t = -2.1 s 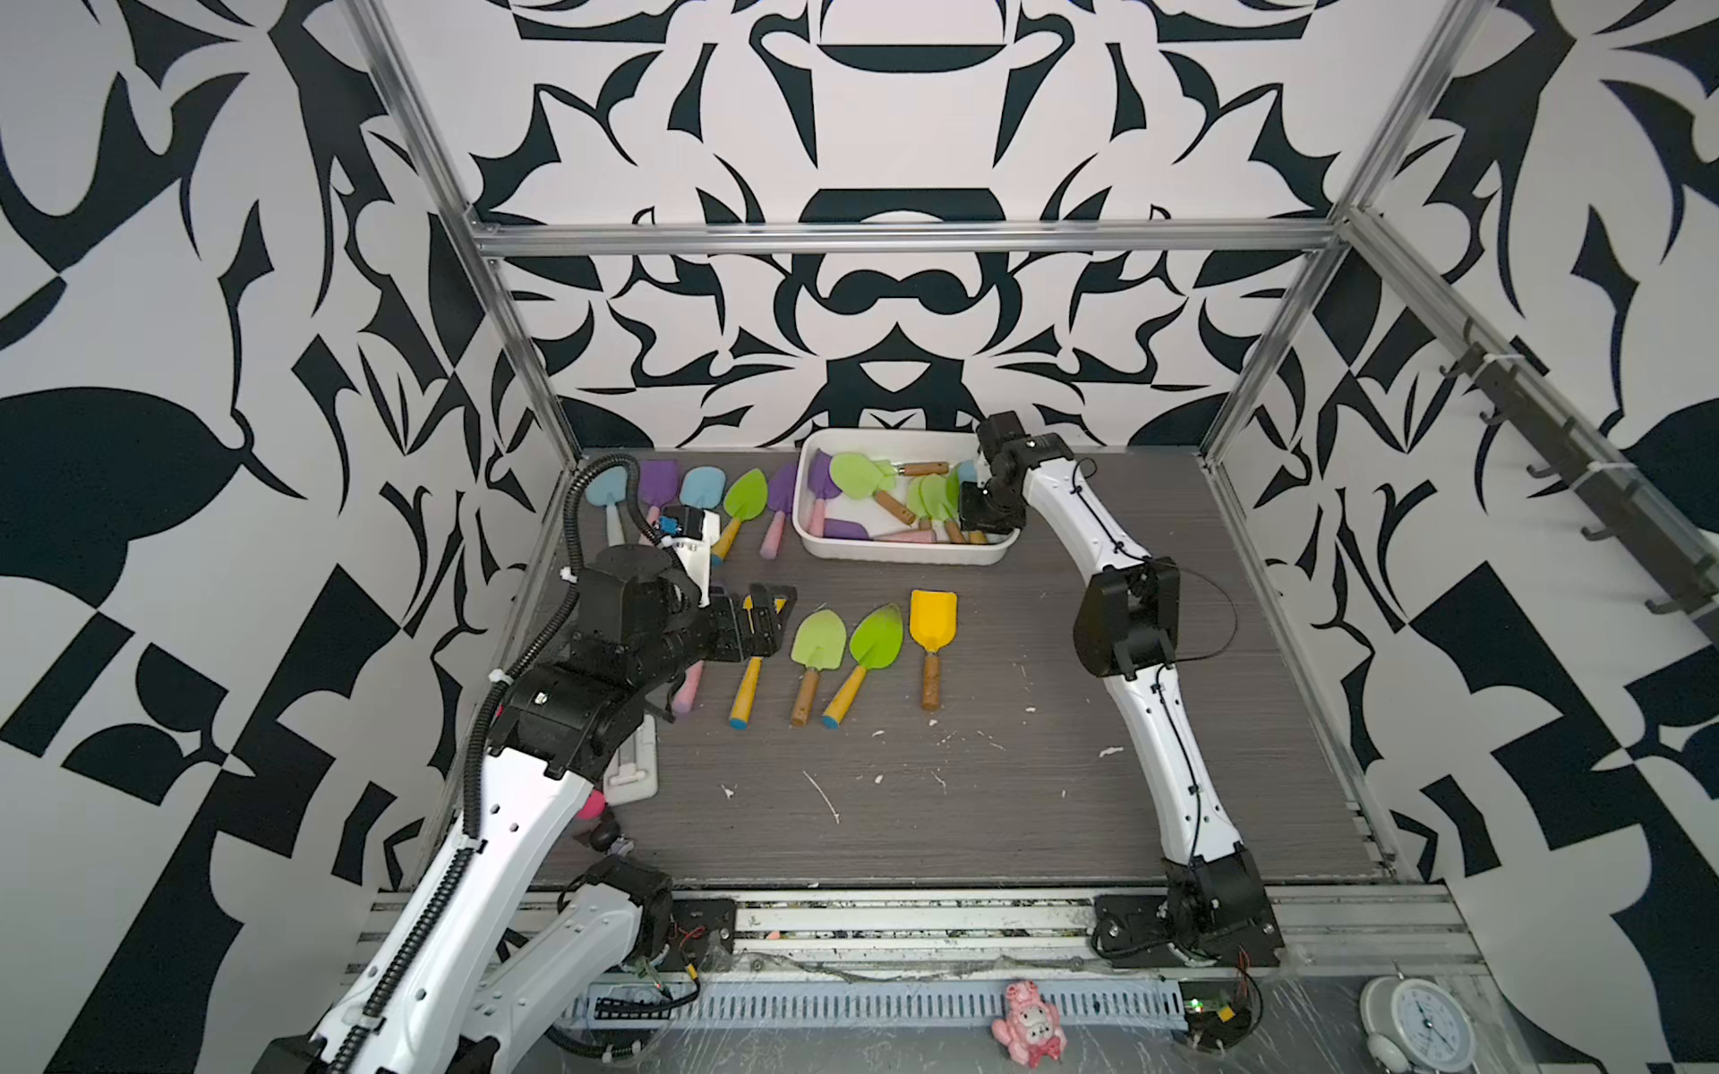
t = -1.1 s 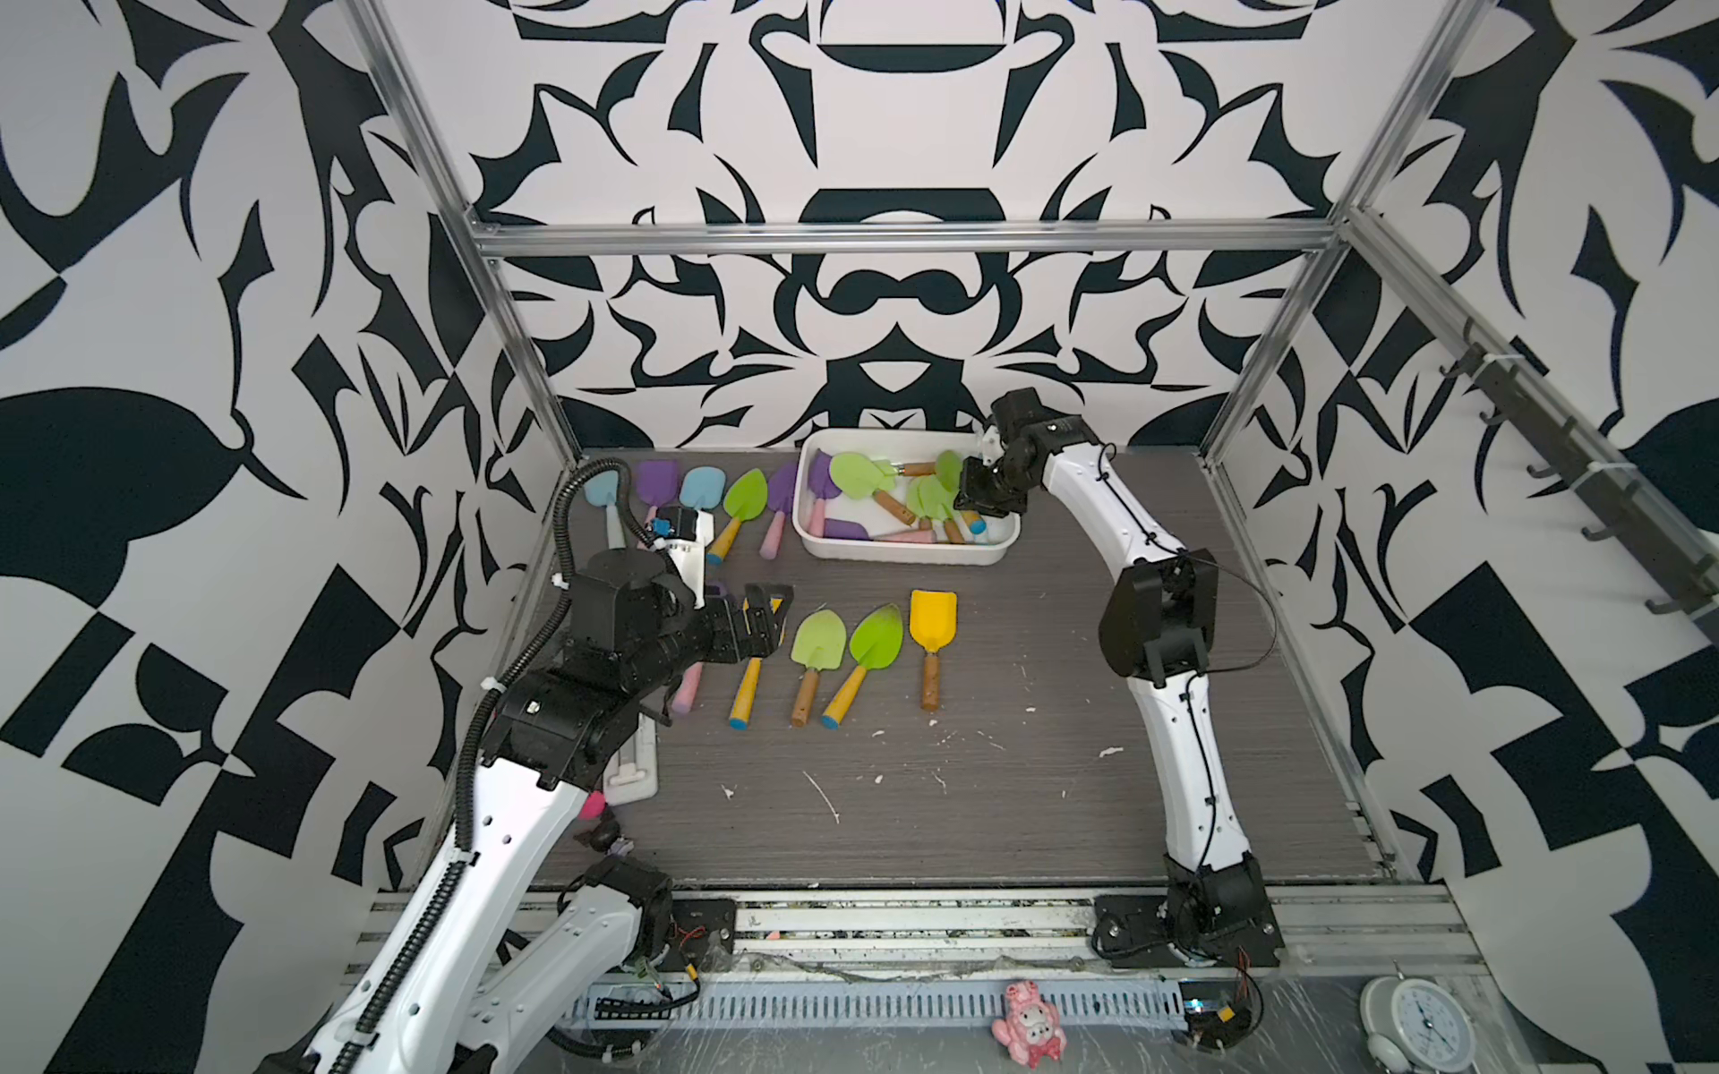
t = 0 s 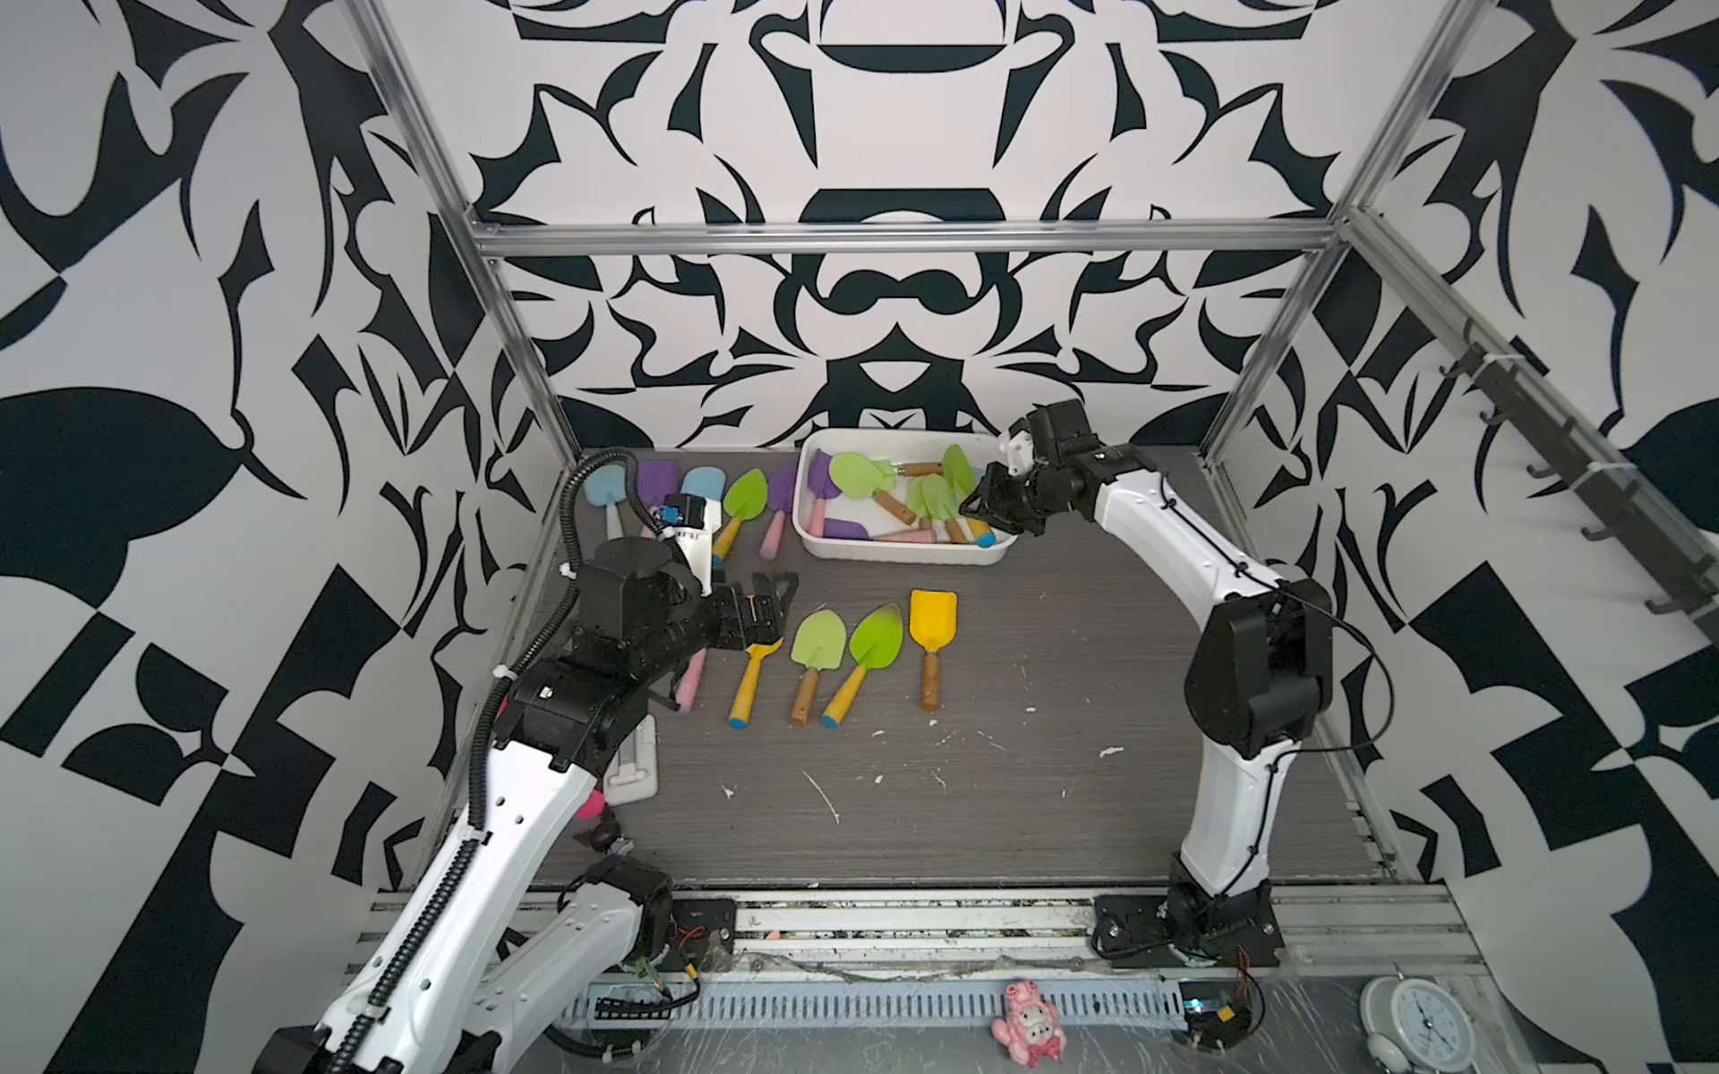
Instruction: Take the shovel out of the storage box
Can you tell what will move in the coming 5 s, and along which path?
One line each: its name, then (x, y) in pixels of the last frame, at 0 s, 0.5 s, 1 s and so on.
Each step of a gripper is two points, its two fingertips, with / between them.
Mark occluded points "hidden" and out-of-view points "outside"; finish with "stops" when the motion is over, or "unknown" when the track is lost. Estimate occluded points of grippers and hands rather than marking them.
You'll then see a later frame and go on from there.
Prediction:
green shovel with yellow handle: (970, 494) (999, 531) (1023, 565) (1027, 597) (1023, 623) (1013, 644) (1007, 652) (1002, 658) (996, 648) stops
robot's left gripper: (725, 574)/(797, 579) (743, 571)/(812, 580) (770, 564)/(838, 580) (779, 562)/(847, 580) (773, 552)/(843, 569) (765, 554)/(837, 570) (759, 553)/(831, 569) stops
robot's right gripper: (962, 509)/(974, 515) (994, 553)/(1007, 558) (1014, 584)/(1027, 590) (1022, 625)/(1036, 631) (1017, 646)/(1031, 651) (1006, 665)/(1021, 669) (1002, 676)/(1017, 678) (999, 681)/(1014, 683) (992, 665)/(1007, 668) stops

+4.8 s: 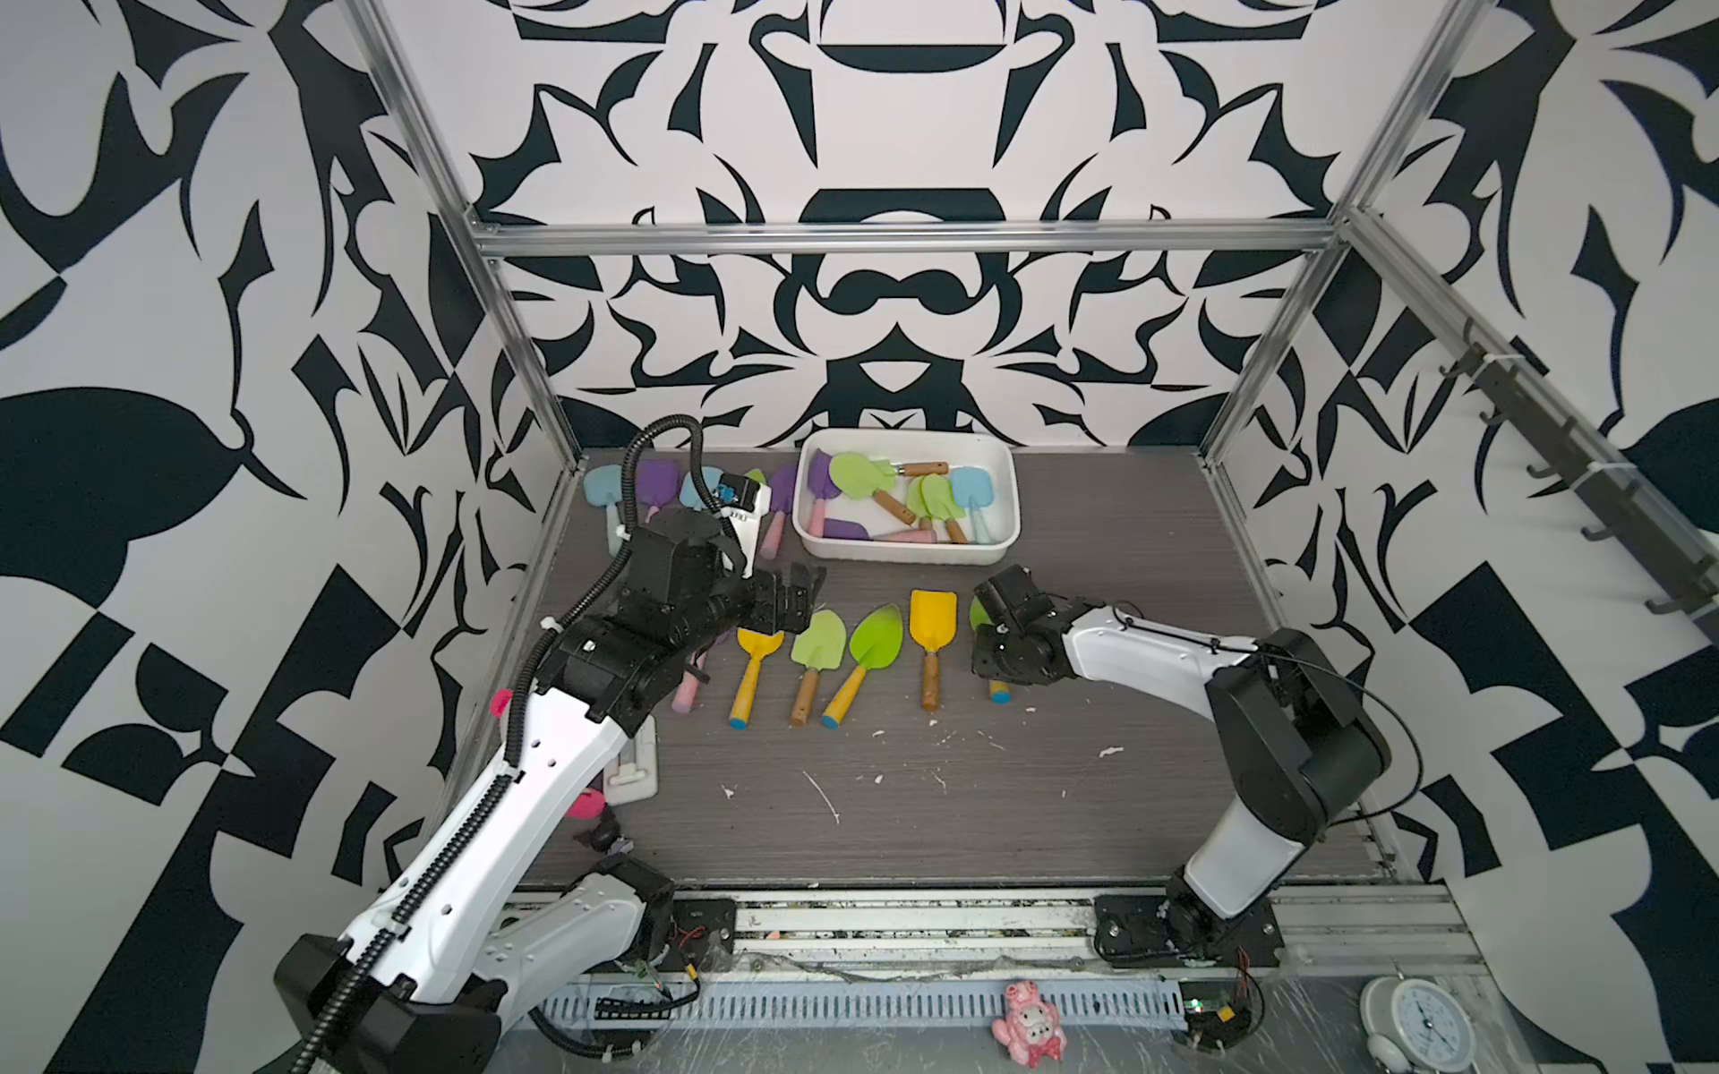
robot's right gripper: (987, 662)/(1002, 664) (985, 664)/(1000, 666) (981, 661)/(995, 663) (976, 655)/(990, 657) (975, 654)/(989, 656) (974, 654)/(990, 657) (961, 653)/(993, 657) (962, 651)/(1011, 655) (975, 622)/(1033, 630) (990, 595)/(1051, 606) (985, 581)/(1044, 594)

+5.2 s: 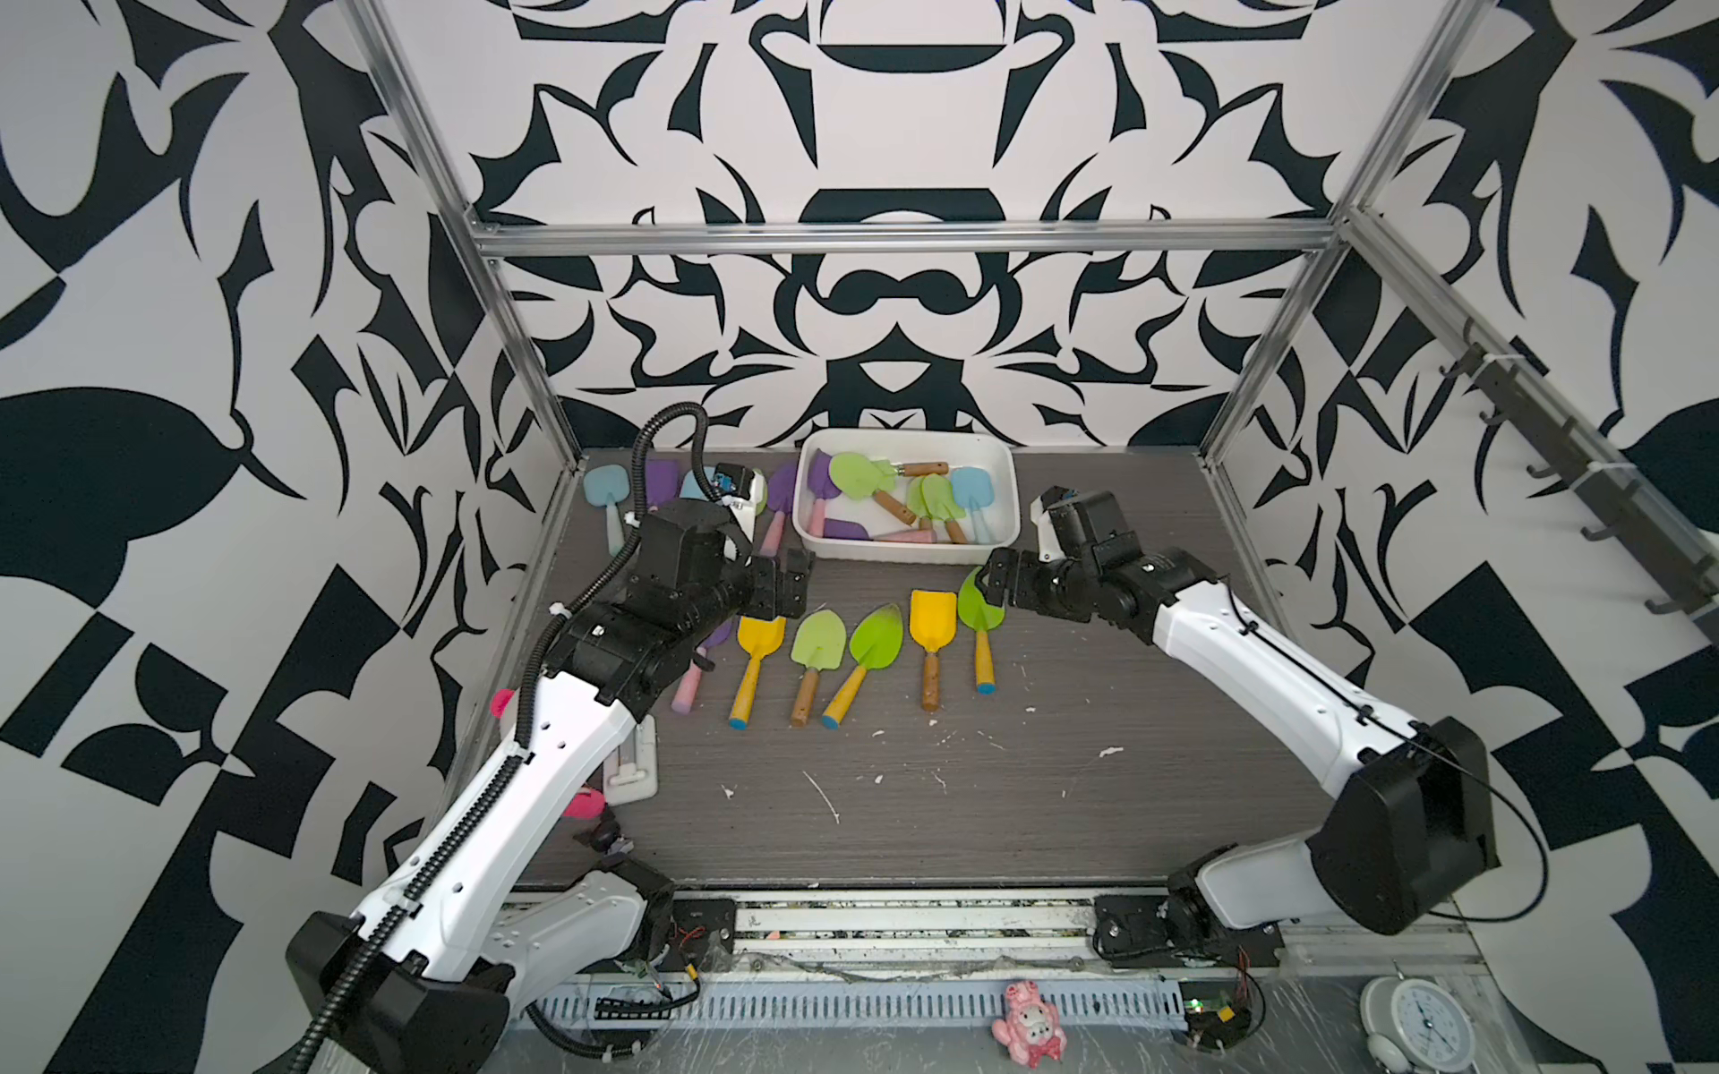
light blue shovel: (975, 502) (975, 502) (975, 502) (975, 502) (975, 502) (975, 502) (972, 502) (977, 482) (998, 488) (1010, 498) (1029, 514)
robot's left gripper: (736, 543)/(813, 558) (720, 551)/(800, 566) (706, 566)/(788, 581) (696, 580)/(778, 594) (697, 583)/(779, 596) (700, 584)/(781, 597) (703, 585)/(784, 598) (706, 576)/(787, 589) (714, 568)/(794, 581) (732, 557)/(809, 571) (756, 544)/(830, 561)
robot's right gripper: (979, 580)/(1037, 593) (970, 554)/(1024, 565) (954, 511)/(997, 519) (947, 504)/(985, 509) (944, 511)/(979, 516) (957, 512)/(987, 513) (970, 523)/(980, 523) (969, 496)/(980, 497) (985, 498)/(995, 500) (1001, 513)/(1011, 516) (1018, 530)/(1029, 532)

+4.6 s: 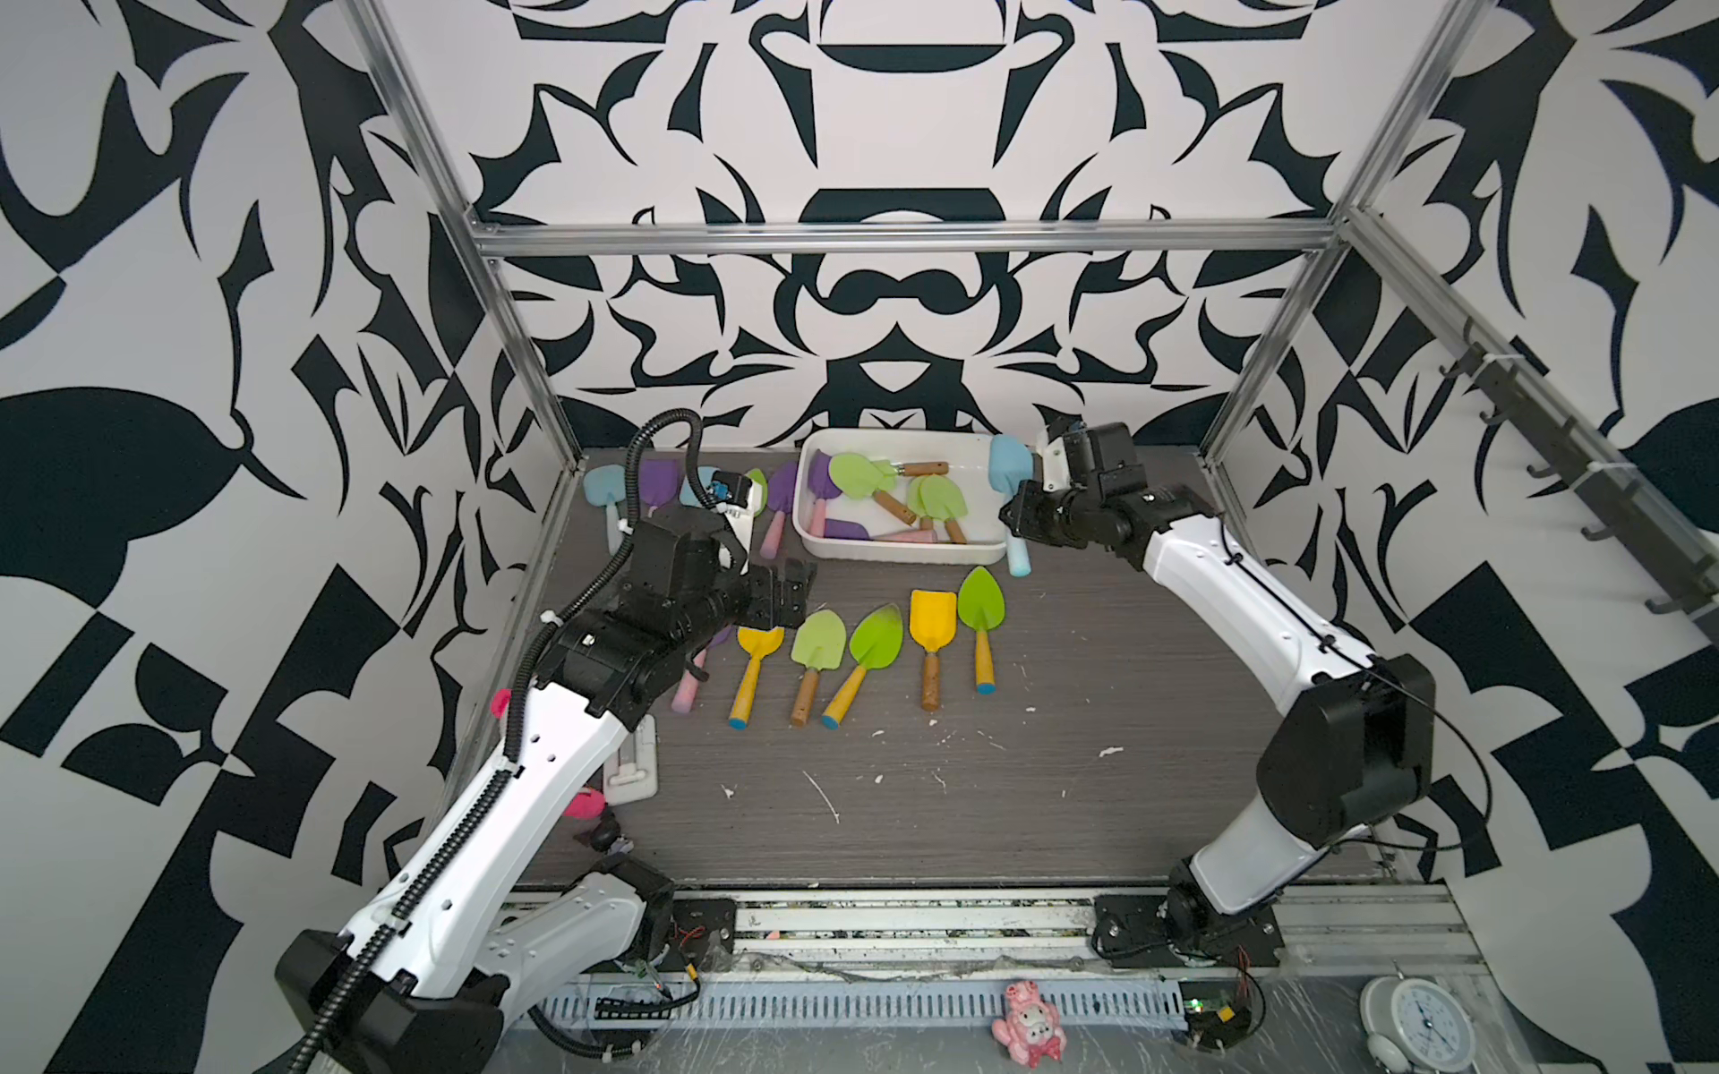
light blue shovel: (1013, 499) (1033, 517) (1047, 549) (1064, 596) (1064, 639) (1045, 652) (1027, 630) stops
robot's left gripper: (739, 555)/(815, 569) (760, 542)/(833, 559) (775, 543)/(845, 563) (766, 552)/(838, 571) (759, 561)/(832, 579) (754, 567)/(827, 586) (744, 574)/(818, 592) (738, 580)/(812, 597) (737, 581)/(812, 598) (738, 580)/(812, 598) (762, 573)/(832, 593)
robot's right gripper: (1003, 514)/(1014, 517) (1022, 534)/(1033, 536) (1036, 560)/(1047, 563) (1053, 610)/(1064, 613) (1053, 654)/(1064, 657) (1039, 666)/(1051, 668) (1021, 639)/(1032, 641) (1017, 628)/(1028, 630) (1020, 634)/(1031, 636) (1015, 634)/(1044, 640) (1024, 571)/(1080, 584)

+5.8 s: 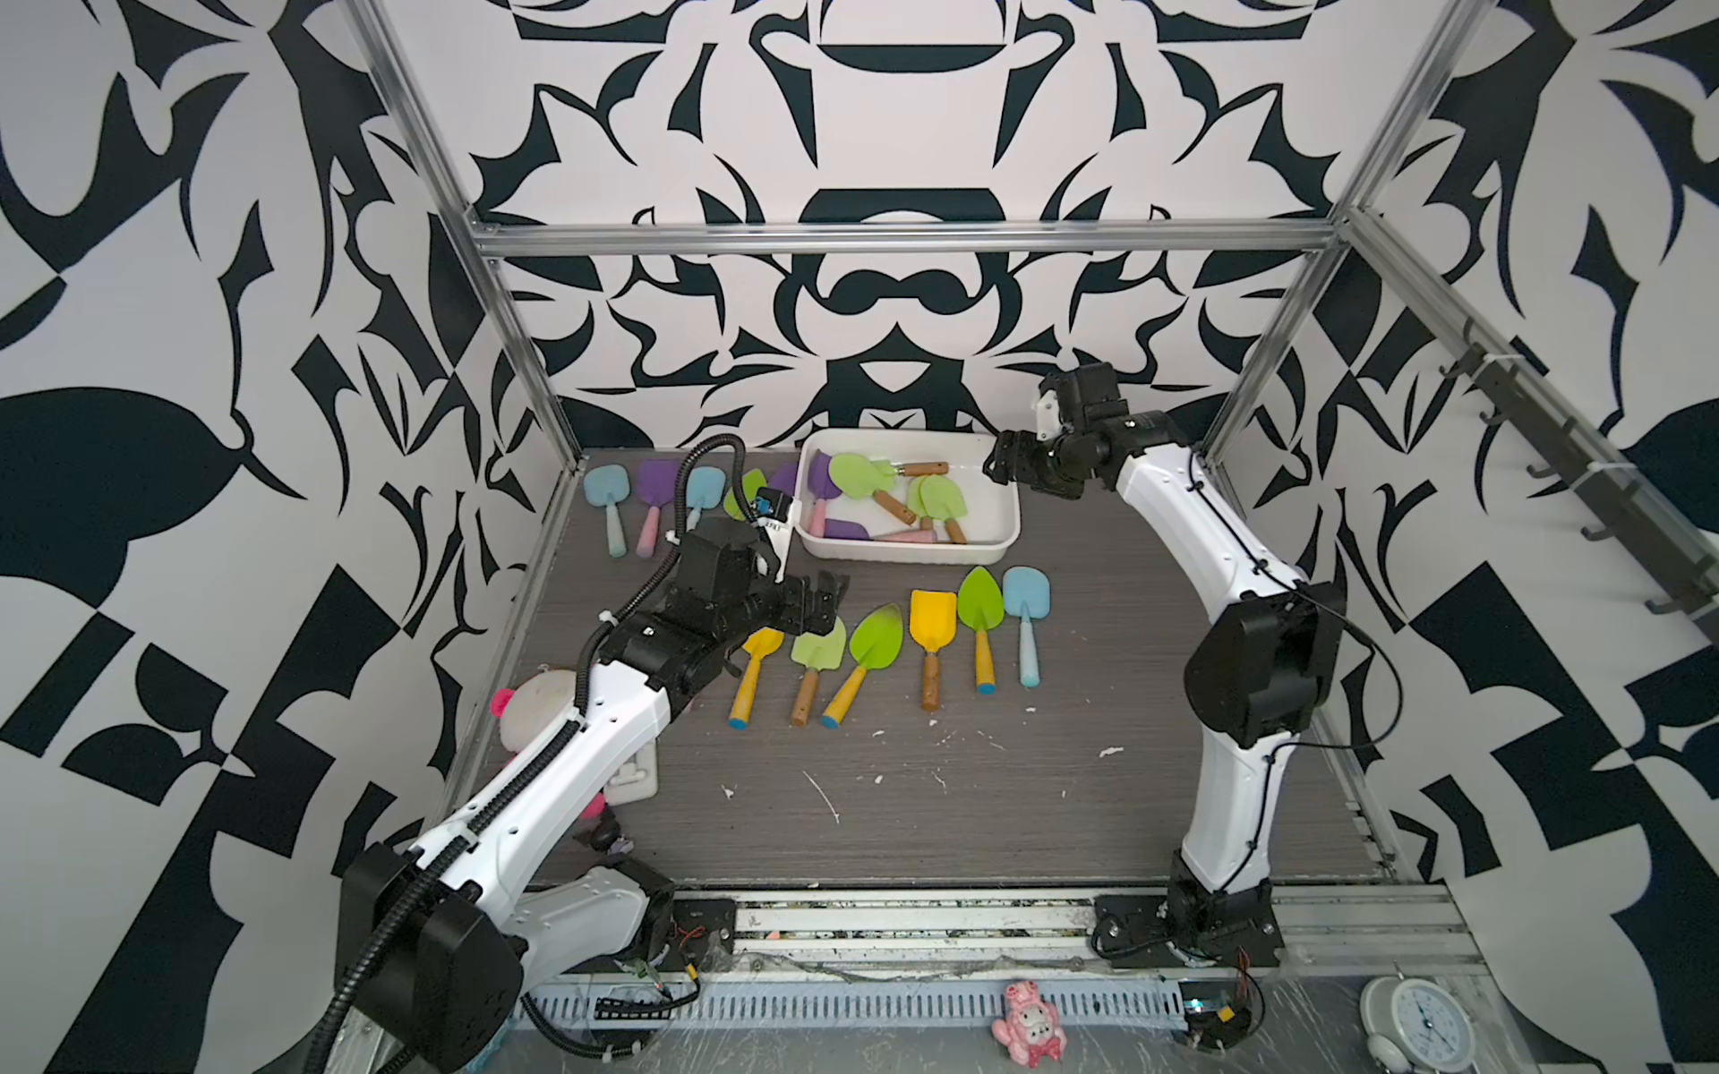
light green shovel with wooden handle: (945, 507) (945, 507) (945, 507) (948, 507) (949, 502) (961, 469) (988, 458) (1015, 447) (1045, 448) (1058, 467) (1055, 480)
robot's right gripper: (985, 469)/(1032, 479) (958, 496)/(993, 506) (942, 531)/(975, 534) (951, 536)/(971, 533) (955, 531)/(967, 529) (953, 486)/(966, 484) (968, 463)/(980, 463) (1005, 466)/(1018, 467) (1042, 474)/(1055, 476) (1052, 483)/(1065, 486) (1045, 500)/(1057, 503)

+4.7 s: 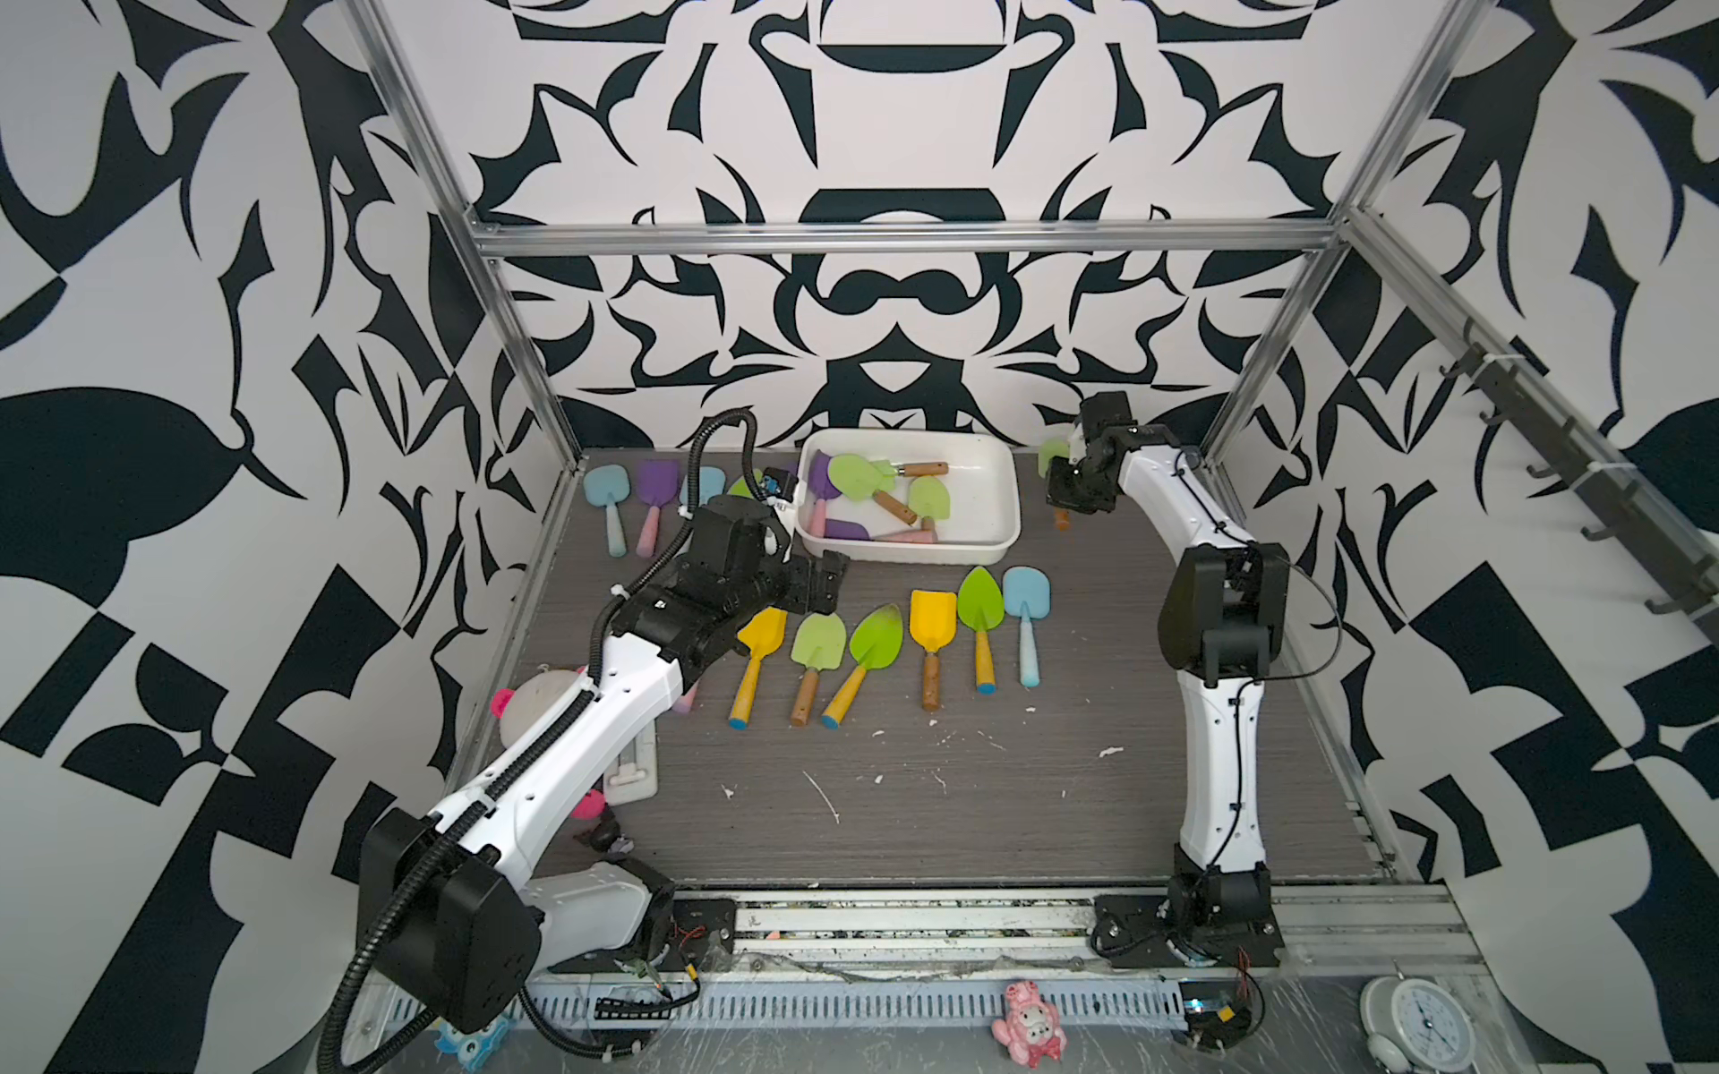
light green shovel with wooden handle: (1058, 478) (1053, 481) (1045, 491) (1042, 499) stops
robot's right gripper: (1049, 498)/(1061, 501) (1043, 498)/(1055, 501) (1037, 511)/(1049, 514) (1033, 517)/(1044, 520) (1027, 521)/(1042, 525) (1020, 513)/(1051, 523) (1025, 456)/(1063, 469) (992, 456)/(1026, 469) (924, 484)/(954, 492) (890, 497)/(919, 502) (879, 508)/(907, 507)

